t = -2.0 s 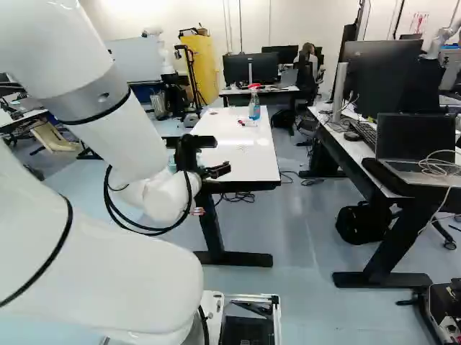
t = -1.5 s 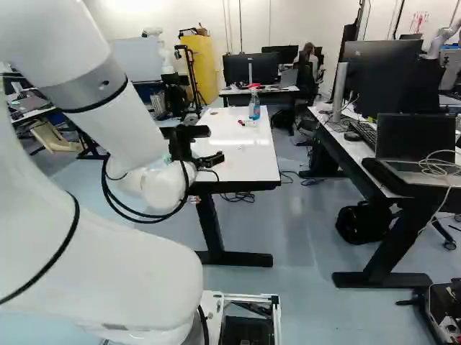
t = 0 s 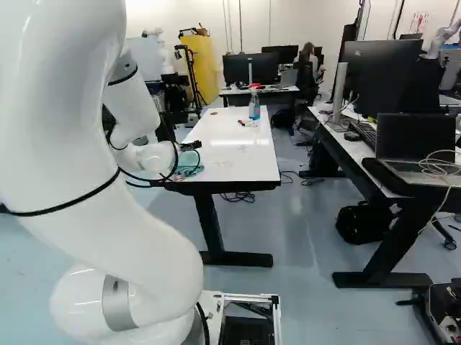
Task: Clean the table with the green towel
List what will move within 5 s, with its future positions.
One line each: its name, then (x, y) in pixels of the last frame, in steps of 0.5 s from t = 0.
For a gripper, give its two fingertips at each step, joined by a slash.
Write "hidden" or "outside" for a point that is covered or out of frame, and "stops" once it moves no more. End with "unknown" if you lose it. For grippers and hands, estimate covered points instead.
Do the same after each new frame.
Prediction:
green towel: (187, 165) (187, 165) (187, 165) (187, 165) (187, 164) (187, 164) (187, 164) (187, 164) (186, 160) (184, 154) (187, 149)
robot's right gripper: (170, 148)/(198, 145) (169, 151)/(197, 147) (172, 155)/(199, 151) (174, 159)/(200, 156) (174, 162)/(200, 158) (175, 162)/(200, 159) (185, 161)/(191, 160) (186, 160)/(190, 160) (184, 154)/(188, 154) (183, 147)/(187, 146) (185, 140)/(189, 139)

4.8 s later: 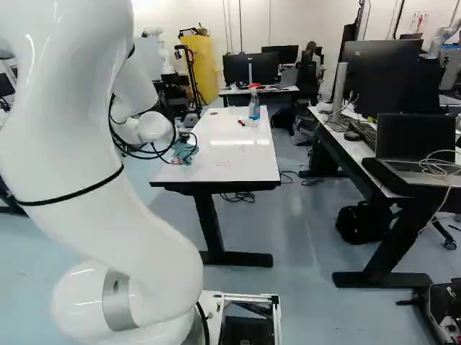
green towel: (184, 151) (191, 147) (200, 141) (211, 135) (221, 130) (232, 125) (241, 122) (249, 119) (254, 120) (255, 124) (256, 130)
robot's right gripper: (183, 142)/(187, 141) (190, 138)/(194, 137) (200, 134)/(204, 134) (211, 129)/(215, 129) (222, 124)/(226, 124) (232, 118)/(236, 118) (241, 115)/(245, 115) (251, 113)/(254, 114) (255, 112)/(258, 112) (255, 116)/(259, 116) (258, 123)/(262, 123)

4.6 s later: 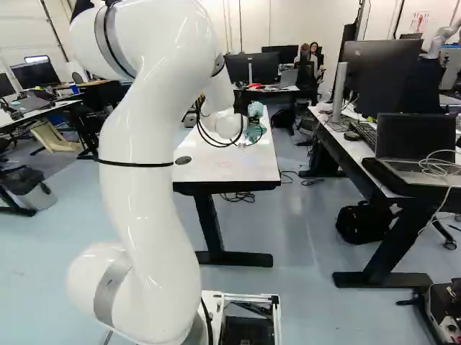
green towel: (255, 124) (256, 132) (256, 136) (256, 137) (255, 139) (255, 141) (254, 143) (254, 144) (254, 145) (252, 145) (246, 146)
robot's right gripper: (256, 117)/(260, 118) (258, 124)/(262, 125) (258, 128)/(262, 128) (258, 129)/(262, 130) (257, 133)/(261, 134) (257, 136)/(260, 137) (256, 139)/(260, 139) (256, 140)/(260, 141) (256, 141)/(260, 142) (255, 141)/(258, 142) (246, 142)/(250, 142)

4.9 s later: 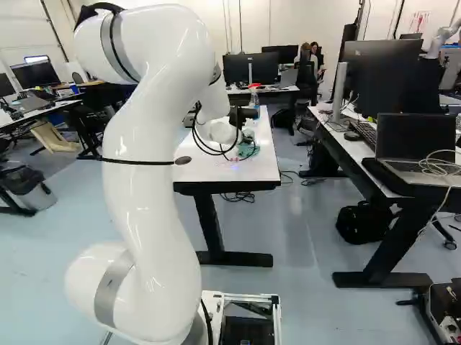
green towel: (247, 146) (242, 148) (247, 148) (250, 146) (248, 143) (243, 143) (239, 146) (241, 148) (244, 147) (244, 150) (241, 158)
robot's right gripper: (248, 142)/(251, 142) (243, 144)/(247, 144) (250, 145)/(253, 146) (254, 142)/(258, 142) (252, 138)/(255, 139) (244, 138)/(247, 139) (239, 142)/(243, 142) (243, 144)/(247, 145) (248, 142)/(251, 142) (247, 144)/(251, 144) (244, 152)/(248, 152)

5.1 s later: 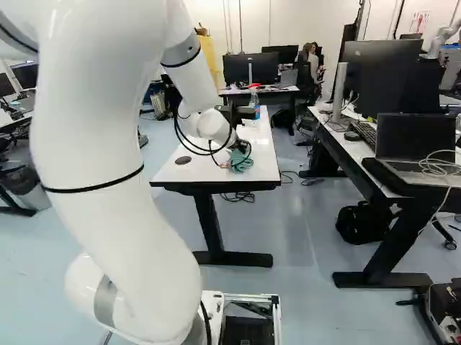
green towel: (240, 160) (233, 162) (233, 162) (239, 155) (244, 147) (247, 144) (249, 145) (249, 149) (249, 149) stops
robot's right gripper: (243, 152)/(247, 153) (236, 152)/(240, 152) (236, 153)/(240, 153) (238, 143)/(242, 144) (247, 138)/(250, 138) (252, 133)/(256, 133) (252, 136)/(256, 137) (252, 141)/(256, 141) (252, 142)/(256, 143) (251, 145)/(255, 146) (251, 146)/(255, 147)

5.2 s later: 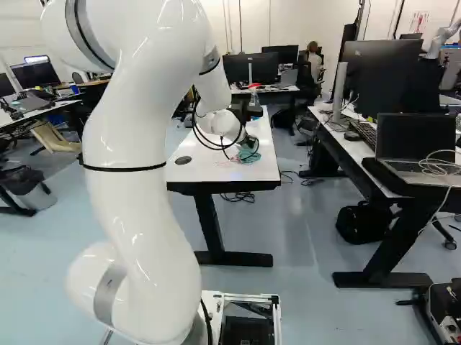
green towel: (248, 153) (248, 153) (248, 153) (248, 153) (245, 151) (245, 147) (248, 145) (253, 145) (252, 149) (249, 154) (244, 157)
robot's right gripper: (251, 146)/(254, 147) (250, 148)/(254, 149) (250, 149)/(254, 150) (250, 149)/(254, 150) (247, 147)/(251, 147) (245, 143)/(248, 143) (251, 141)/(254, 141) (259, 142)/(263, 142) (259, 146)/(262, 146) (254, 150)/(257, 151) (245, 152)/(248, 152)

